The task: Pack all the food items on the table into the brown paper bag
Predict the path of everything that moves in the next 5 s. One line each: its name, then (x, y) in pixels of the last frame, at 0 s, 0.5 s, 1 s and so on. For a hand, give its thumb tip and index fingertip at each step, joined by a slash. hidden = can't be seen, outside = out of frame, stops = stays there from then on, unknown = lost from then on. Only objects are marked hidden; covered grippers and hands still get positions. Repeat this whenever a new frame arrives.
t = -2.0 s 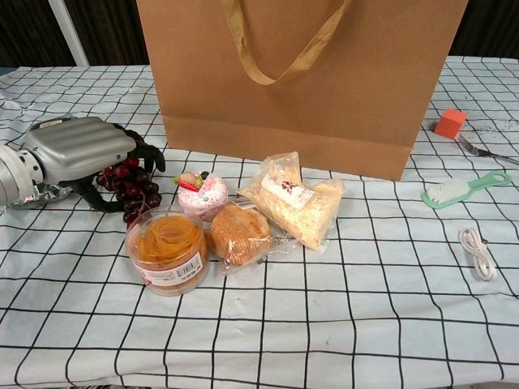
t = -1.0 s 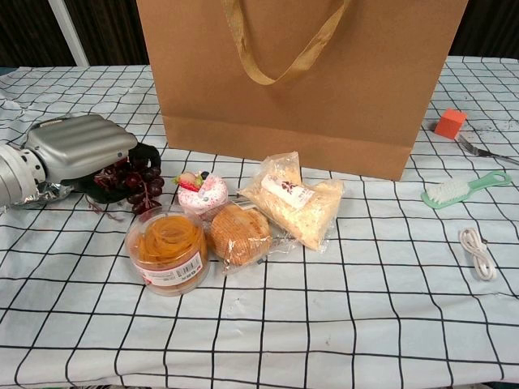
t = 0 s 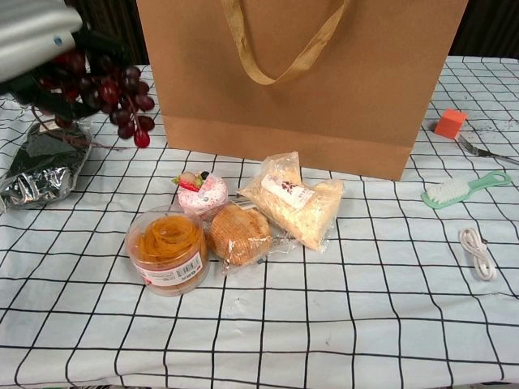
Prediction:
left robot hand: (88, 112)/(126, 71) outside outside outside outside outside outside (11, 183)/(51, 106) (68, 258)/(142, 182) (134, 278)/(204, 206) (146, 283)/(209, 219)

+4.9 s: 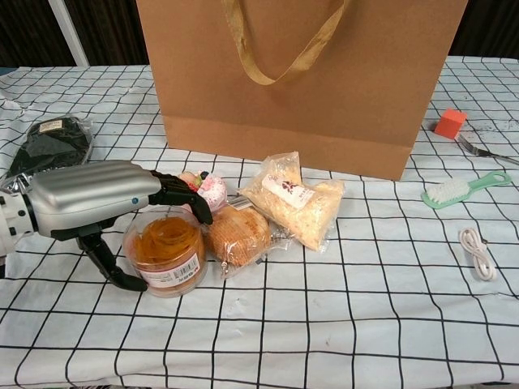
clear jar of orange dried fruit: (166, 252) (167, 233) (158, 163) hidden hidden hidden hidden hidden hidden hidden hidden
left robot hand: (146, 287)/(210, 223) (148, 266)/(207, 206) (141, 202)/(198, 128) outside outside outside outside outside outside outside (79, 185)/(139, 114)

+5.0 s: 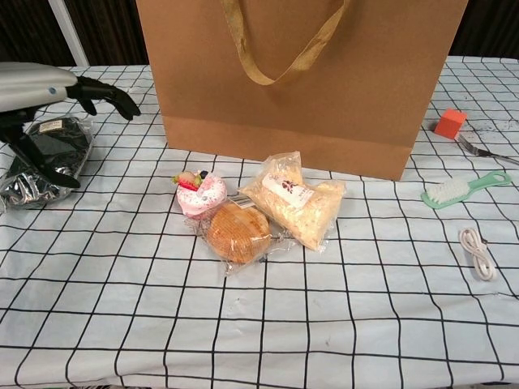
pink strawberry cupcake: (200, 194) (200, 194) (201, 194) (207, 181) (212, 111) hidden hidden hidden hidden hidden hidden
left robot hand: (79, 185)/(139, 114) (150, 203)/(201, 147) (186, 212)/(227, 173) (193, 201)/(232, 163) (198, 141)/(240, 89) outside outside outside outside (45, 44)/(114, 0) (90, 162)/(159, 80)

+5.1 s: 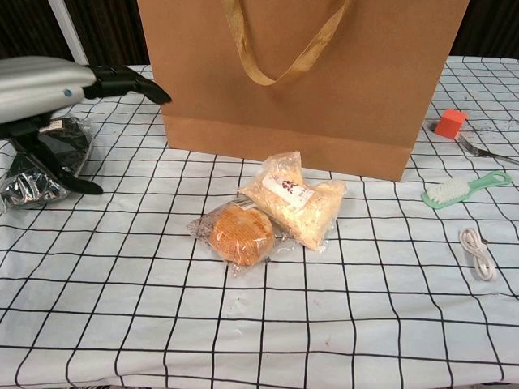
wrapped round bun: (241, 234) (241, 234) (240, 235) (235, 231) (225, 192) hidden hidden hidden hidden hidden hidden
left robot hand: (101, 191)/(170, 100) (170, 250)/(246, 176) (203, 270)/(273, 207) (216, 255)/(269, 213) (206, 216)/(256, 173) outside outside outside outside outside outside

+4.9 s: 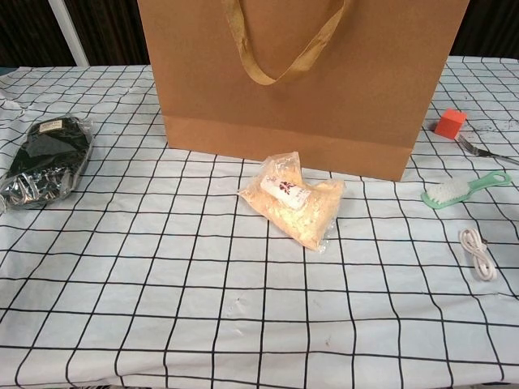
wrapped triangular sandwich: (294, 201) (294, 201) (294, 201) (294, 200) (292, 195) (298, 194) (305, 176) (420, 18) hidden hidden hidden
right robot hand: outside (441, 244)/(387, 147) (336, 241)/(297, 154) (301, 236)/(275, 155) (287, 232)/(270, 155) (288, 207)/(277, 165) (294, 178)/(282, 145) (410, 0)/(385, 0) outside outside outside

